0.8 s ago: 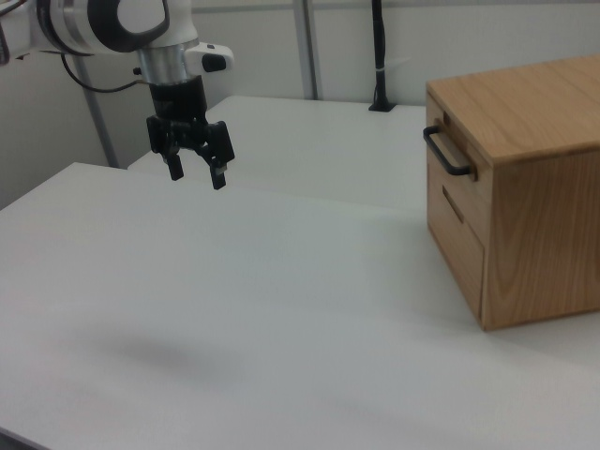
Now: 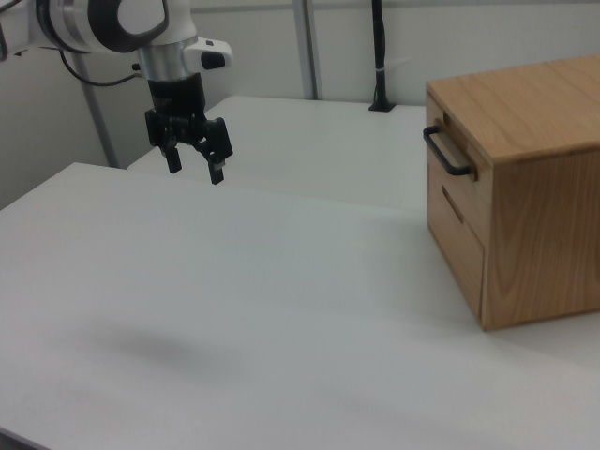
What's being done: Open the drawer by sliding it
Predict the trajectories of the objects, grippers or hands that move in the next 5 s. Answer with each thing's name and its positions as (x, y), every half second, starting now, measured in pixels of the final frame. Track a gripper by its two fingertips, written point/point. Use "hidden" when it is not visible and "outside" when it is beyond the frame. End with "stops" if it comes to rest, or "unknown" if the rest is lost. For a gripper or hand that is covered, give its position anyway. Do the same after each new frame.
wooden drawer with black handle: (518, 157) (518, 157) (518, 157) (518, 157) (518, 157) (518, 157) (518, 157) (518, 157) (509, 159) (500, 160) (497, 161)
gripper: (219, 183)/(180, 174) (220, 184)/(182, 175) (225, 180)/(180, 175) (291, 150)/(242, 159) (384, 145)/(340, 170) (443, 145)/(409, 172) (457, 144)/(430, 168) (453, 159)/(445, 167) (449, 158)/(442, 165) (369, 141)/(368, 142) (329, 144)/(327, 146)

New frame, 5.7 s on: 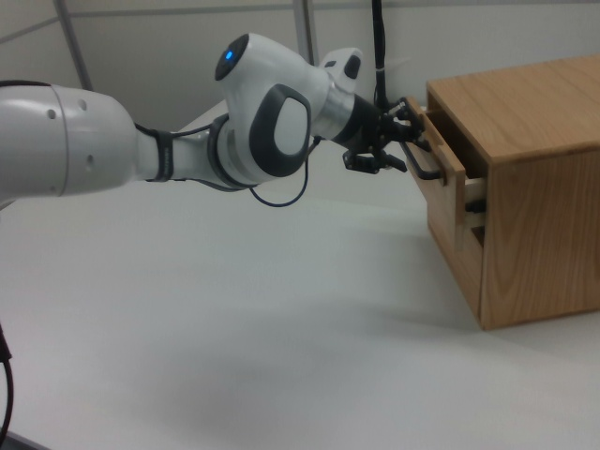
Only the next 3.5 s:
wooden drawer with black handle: (494, 161) (494, 161) (494, 161) (468, 165) (441, 169) (419, 172) (405, 175) (395, 176)
gripper: (430, 148)/(408, 167) (433, 157)/(413, 174) (424, 163)/(416, 170) (421, 163)/(414, 169) (376, 167)/(369, 173) (332, 172)/(325, 177) (302, 166)/(276, 178) (217, 162)/(178, 158)

